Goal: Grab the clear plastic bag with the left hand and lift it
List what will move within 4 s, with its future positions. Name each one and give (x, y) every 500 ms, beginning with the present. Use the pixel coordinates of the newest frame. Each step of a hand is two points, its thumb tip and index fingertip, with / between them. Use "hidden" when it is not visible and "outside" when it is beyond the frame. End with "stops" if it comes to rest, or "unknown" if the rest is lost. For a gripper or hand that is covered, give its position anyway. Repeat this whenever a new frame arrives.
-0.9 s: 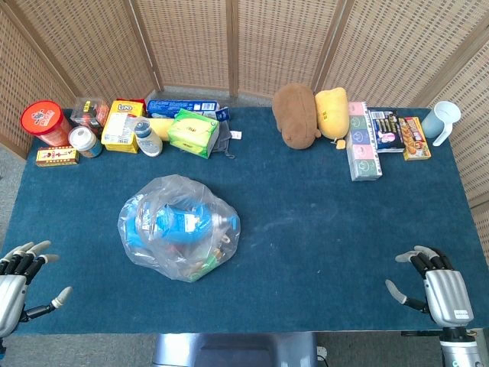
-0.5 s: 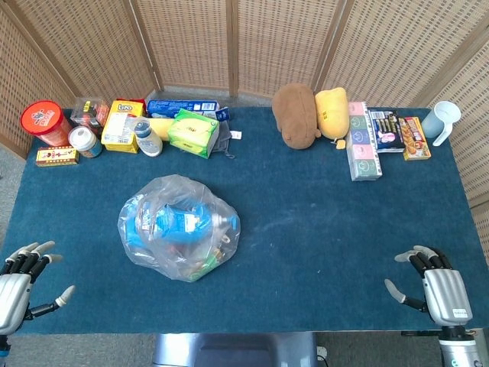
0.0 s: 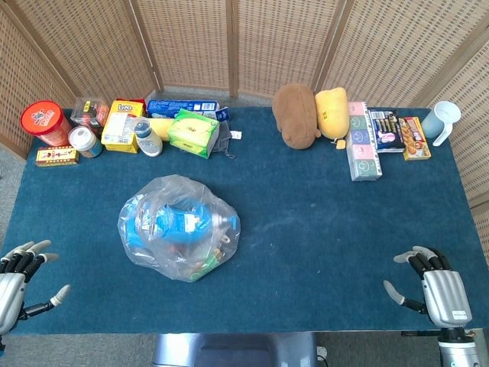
clear plastic bag of groceries: (179, 228) (179, 228) (179, 228) (179, 228) (179, 228) (179, 228) (179, 227) (179, 223) (175, 218)
left robot hand: (69, 286)/(58, 256) (82, 277)/(82, 247) (100, 254)/(115, 229) (128, 238)/(147, 218) (152, 228)/(176, 216) (174, 212)/(204, 210) (173, 183)/(198, 195) (146, 165)/(149, 182) (128, 153)/(127, 171)
right robot hand: (385, 282)/(394, 259) (387, 281)/(397, 259) (391, 281)/(402, 259) (396, 281)/(408, 259) (400, 282)/(412, 260) (407, 284)/(419, 263) (409, 286)/(420, 263) (403, 284)/(413, 262) (398, 284)/(408, 262)

